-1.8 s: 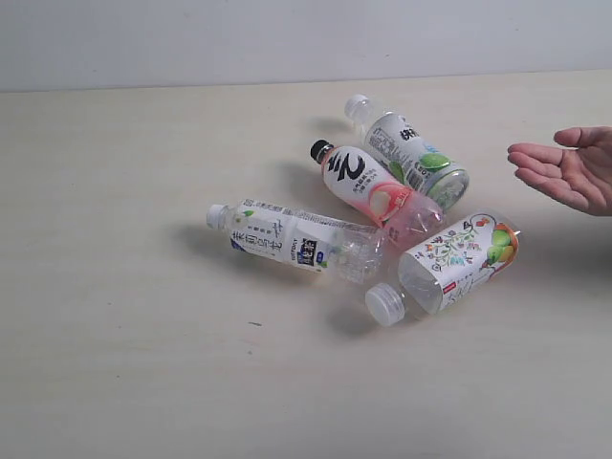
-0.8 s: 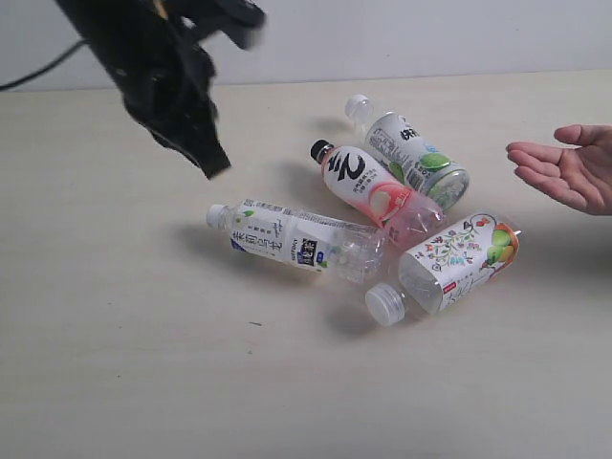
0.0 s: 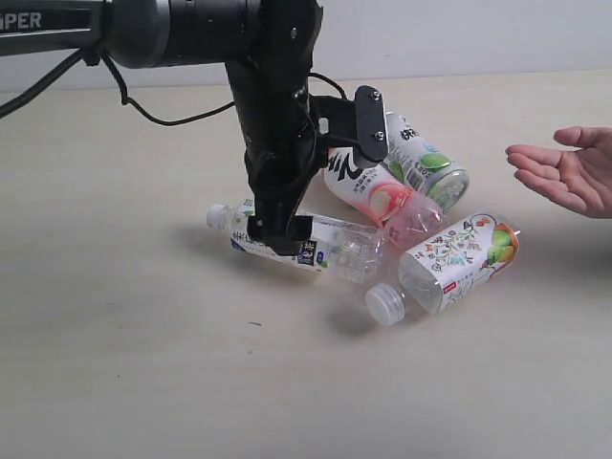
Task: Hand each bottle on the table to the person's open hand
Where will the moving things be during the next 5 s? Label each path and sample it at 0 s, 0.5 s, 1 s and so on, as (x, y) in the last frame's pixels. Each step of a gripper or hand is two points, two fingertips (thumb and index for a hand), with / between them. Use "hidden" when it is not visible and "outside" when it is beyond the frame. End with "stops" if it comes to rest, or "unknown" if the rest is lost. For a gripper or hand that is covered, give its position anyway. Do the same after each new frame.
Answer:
white-label oolong tea bottle: (296, 241) (296, 241) (296, 241) (296, 241) (289, 243) (273, 228) (401, 138) (581, 70) (579, 109) (564, 125) (562, 128)
black robot gripper: (284, 254)/(292, 215) (292, 267)/(298, 222) (294, 279)/(300, 229) (289, 276)/(297, 232) (278, 279)/(289, 235) (281, 262)/(292, 221) (417, 148)/(420, 119) (586, 36)/(568, 27) (597, 72)/(566, 68) (589, 93)/(553, 91) (587, 98)/(551, 96)

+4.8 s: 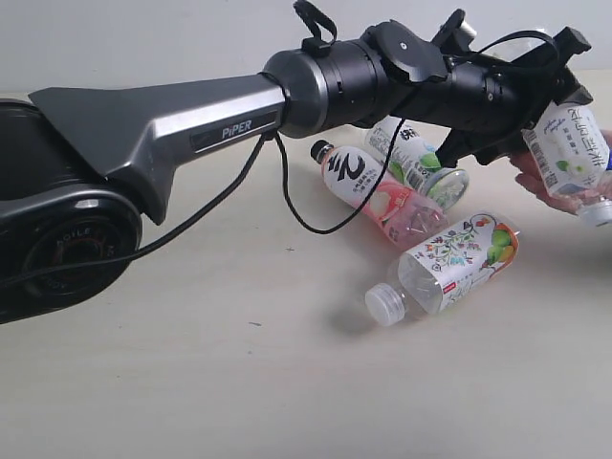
white-label oolong tea bottle: (562, 129) (563, 127) (563, 125) (566, 130) (565, 137) (566, 142) hidden hidden hidden hidden hidden
black robot gripper: (586, 98)/(551, 96) (587, 98)/(552, 96) (589, 98)/(553, 96) (594, 103)/(557, 101) (597, 112)/(557, 108) (601, 109)/(547, 106) (577, 89)/(509, 112) (545, 88)/(491, 113) (497, 113)/(486, 111) (428, 179)/(434, 165) (449, 213)/(457, 196)
person's hand: (553, 140)/(510, 156) (551, 139)/(506, 154) (549, 138)/(502, 152) (549, 139)/(502, 155) (550, 140)/(497, 162) (560, 136)/(508, 167) (587, 124)/(571, 164) outside outside outside outside

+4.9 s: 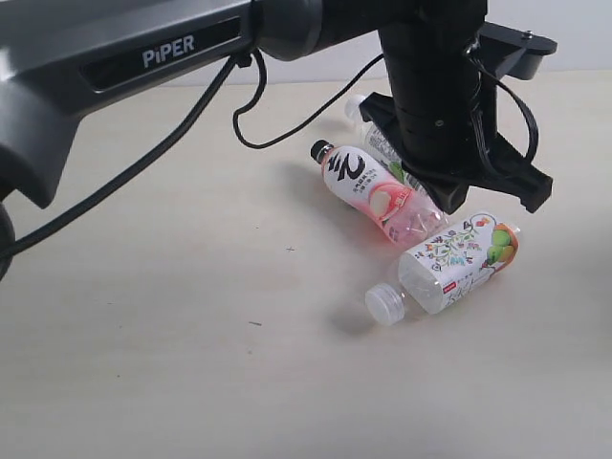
wide bottle with floral fruit label: (448, 266) (448, 266) (448, 266) (448, 266) (448, 266) (448, 266) (447, 267) (442, 271) (491, 231) (548, 175) (577, 108)
black robot gripper: (449, 213)/(457, 196) (449, 213)/(457, 196) (448, 214)/(456, 196) (436, 228)/(444, 212) (428, 260)/(419, 237) (444, 285)/(399, 243) (455, 308)/(385, 252) (439, 316)/(397, 267) (492, 283)/(437, 244) (560, 224)/(489, 204) (610, 129)/(550, 143)
person's hand: outside outside (570, 98)/(549, 116) (566, 99)/(535, 118) (561, 101)/(521, 121) (558, 103)/(518, 123) (555, 106)/(515, 126) (552, 110)/(512, 131) (553, 117)/(512, 139) (555, 124)/(511, 147) (555, 130)/(508, 154)

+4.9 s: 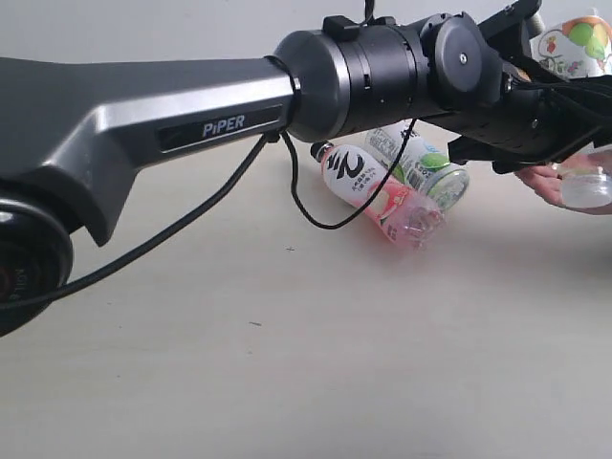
wide bottle with floral fruit label: (578, 109) (575, 106) (570, 126) (569, 144) (579, 148) hidden hidden hidden hidden hidden hidden
black robot gripper: (610, 129)/(550, 143) (610, 126)/(550, 143) (609, 145)/(547, 160) (609, 160)/(542, 176) (610, 155)/(531, 177) (610, 126)/(533, 152) (610, 97)/(535, 126) (550, 129)/(453, 115) (469, 183)/(376, 145) (371, 262)/(309, 245) (292, 324)/(259, 328)
person's hand: (555, 129)/(507, 153) (557, 132)/(512, 156) (554, 141)/(505, 170) (553, 148)/(498, 183) (555, 148)/(492, 189) outside outside outside outside outside outside

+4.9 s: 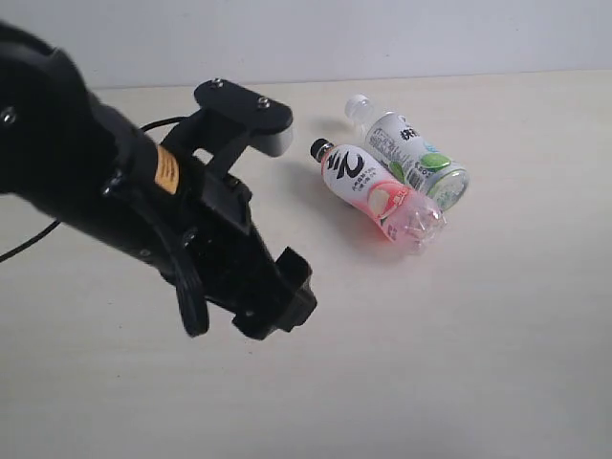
black robot gripper: (290, 330)/(256, 338) (300, 300)/(272, 291) (311, 269)/(288, 245) (321, 239)/(304, 199) (348, 147)/(327, 154) (354, 146)/(343, 136) (325, 143)/(317, 133) (304, 174)/(332, 143) (335, 221)/(388, 164) (350, 240)/(403, 175) (356, 244)/(404, 179)
person's hand: outside outside outside outside outside (586, 114)/(531, 160) (567, 116)/(516, 155) (567, 119)/(515, 161) (567, 128)/(520, 175) (566, 134)/(521, 183) (561, 135)/(516, 183)

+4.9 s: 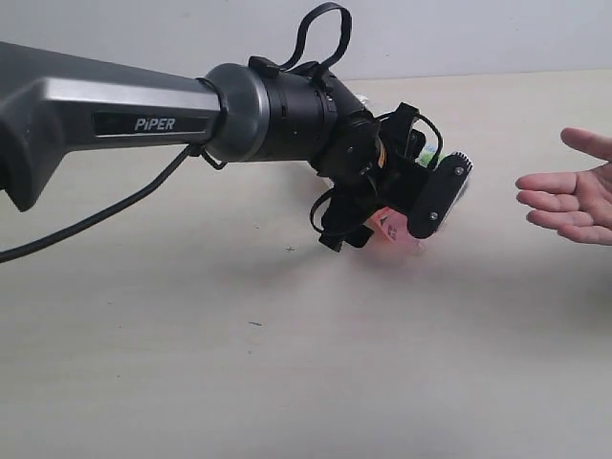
pink bottle with black cap: (376, 198) (374, 197) (372, 196) (414, 159) (525, 99) (578, 101) (582, 136) (581, 155) (583, 159) (593, 158) (607, 161)
lime-label bottle: (409, 153) (419, 149) (430, 145) (443, 138) (454, 130) (469, 122) hidden hidden hidden hidden hidden
black robot gripper: (355, 246)/(405, 179) (360, 237)/(398, 182) (367, 228)/(391, 182) (428, 181)/(421, 143) (555, 76)/(507, 65) (606, 56)/(552, 64) (610, 100)/(561, 107) (610, 122)/(563, 127) (610, 126)/(564, 131) (610, 124)/(555, 139) (610, 122)/(545, 148)
person's hand: (561, 135)/(516, 183) (560, 134)/(516, 182) (559, 133)/(516, 181) (558, 133)/(512, 179) (556, 134)/(505, 177) (556, 133)/(506, 176) (558, 131)/(506, 175) (559, 130)/(506, 174) (560, 130)/(506, 174) (566, 132)/(504, 173) (576, 137)/(511, 171)

